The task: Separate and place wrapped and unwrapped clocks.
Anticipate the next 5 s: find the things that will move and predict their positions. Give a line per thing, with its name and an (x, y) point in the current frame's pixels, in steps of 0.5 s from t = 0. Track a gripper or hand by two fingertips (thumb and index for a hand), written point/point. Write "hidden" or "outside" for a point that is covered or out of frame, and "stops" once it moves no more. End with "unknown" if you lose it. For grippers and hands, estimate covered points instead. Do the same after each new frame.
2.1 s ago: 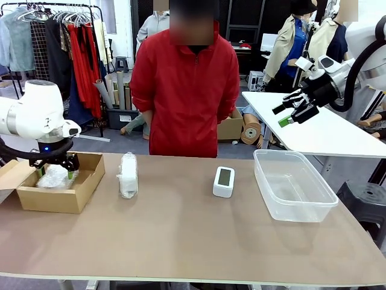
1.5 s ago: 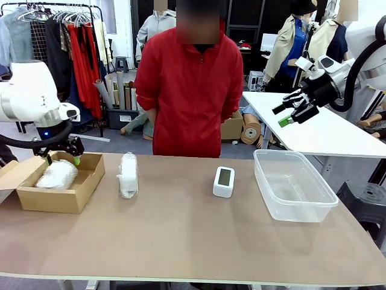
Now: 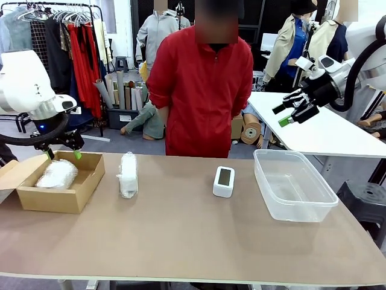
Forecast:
robot's left gripper: (77, 158)/(52, 158) (77, 157)/(52, 156) (75, 137)/(59, 132) (84, 119)/(85, 108) (90, 110)/(95, 97) (90, 111)/(96, 98) (93, 120)/(104, 105) (90, 118)/(100, 105) (92, 112)/(99, 100) stops

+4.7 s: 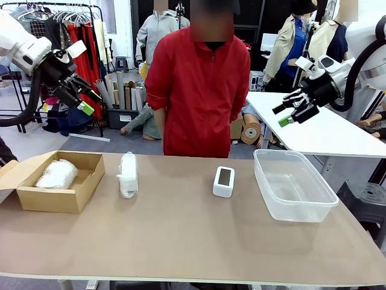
hand on the right: outside (227, 162)/(229, 169) (220, 163)/(221, 170) (244, 140)/(248, 145) (231, 133)/(233, 143) (219, 142)/(221, 155) (220, 140)/(224, 154) (220, 140)/(225, 153) (220, 141)/(225, 154) stops
robot's right gripper: (274, 113)/(280, 124) (274, 113)/(280, 124) (274, 113)/(280, 124) (274, 113)/(280, 124) (274, 113)/(280, 124) (274, 113)/(280, 124) (274, 113)/(280, 124) (274, 113)/(280, 124) (274, 112)/(279, 123) (257, 102)/(255, 112) (248, 113)/(237, 121)

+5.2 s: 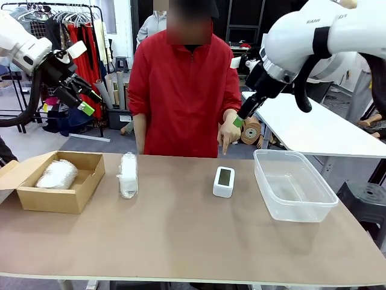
robot's right gripper: (249, 117)/(237, 126) (249, 124)/(236, 133) (252, 130)/(233, 137) (248, 150)/(223, 150) (246, 155)/(221, 153) (244, 160)/(220, 156) (241, 171)/(218, 166) (239, 178)/(217, 173) (236, 182)/(214, 177) (237, 185)/(215, 180) (234, 184)/(217, 180)

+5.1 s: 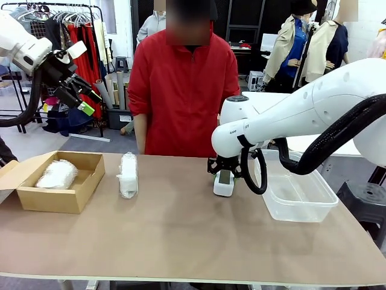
white digital clock: (224, 181) (218, 168) (209, 138) (206, 123) (205, 111) (204, 109) (204, 109) (204, 109) (204, 109) (204, 109) (212, 110)
robot's right gripper: (234, 183)/(216, 179) (226, 168)/(207, 166) (220, 140)/(199, 140) (215, 113)/(193, 112) stops

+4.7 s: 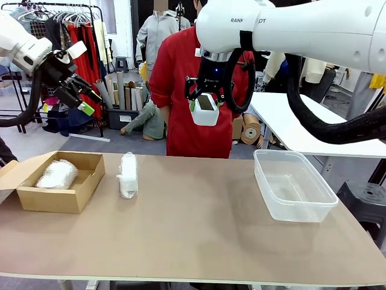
white digital clock: (204, 109) (217, 111) (244, 115) (282, 129) (289, 139) (292, 143) (289, 152) (290, 158) (294, 160) (292, 166) (288, 172)
robot's right gripper: (215, 110)/(193, 109) (220, 111)/(199, 110) (254, 115)/(235, 115) (293, 133)/(274, 130) (302, 144)/(283, 141) (302, 145)/(283, 142) (298, 155)/(279, 152) (300, 159)/(281, 156) (304, 161)/(285, 158) (304, 164)/(285, 161) (296, 172)/(278, 169)

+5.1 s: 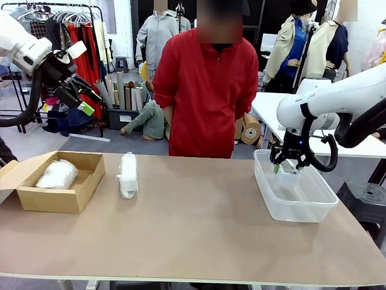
white digital clock: (287, 173) (287, 180) (288, 186) stops
robot's right gripper: (295, 173)/(277, 171) (296, 181)/(277, 178) (297, 186)/(279, 184) (299, 188)/(280, 186) (302, 189)/(279, 187) (303, 179)/(279, 178) (308, 167)/(284, 169) (308, 167)/(284, 168) (307, 167)/(284, 168) (305, 156)/(283, 160) (290, 129)/(281, 139)

